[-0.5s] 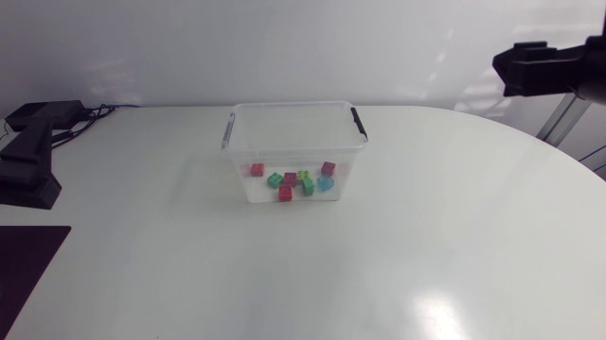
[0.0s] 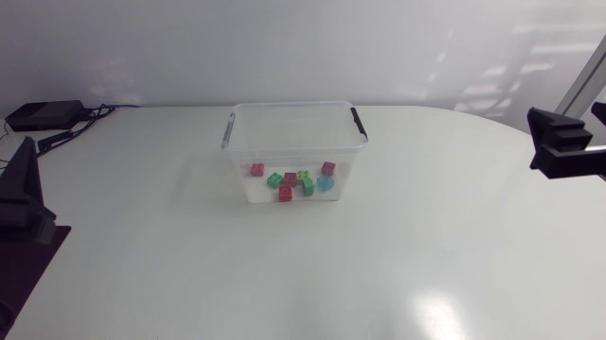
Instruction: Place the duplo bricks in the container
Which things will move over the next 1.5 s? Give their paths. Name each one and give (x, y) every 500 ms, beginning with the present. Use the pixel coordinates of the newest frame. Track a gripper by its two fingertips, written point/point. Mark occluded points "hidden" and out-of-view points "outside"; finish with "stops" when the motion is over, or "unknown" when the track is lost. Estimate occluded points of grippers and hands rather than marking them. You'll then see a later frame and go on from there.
robot's left gripper: outside/(49, 146) outside/(79, 170) (57, 194)/(117, 200) unknown
robot's right gripper: (523, 113)/(593, 108) (517, 155)/(586, 150) (489, 196)/(548, 194) unknown

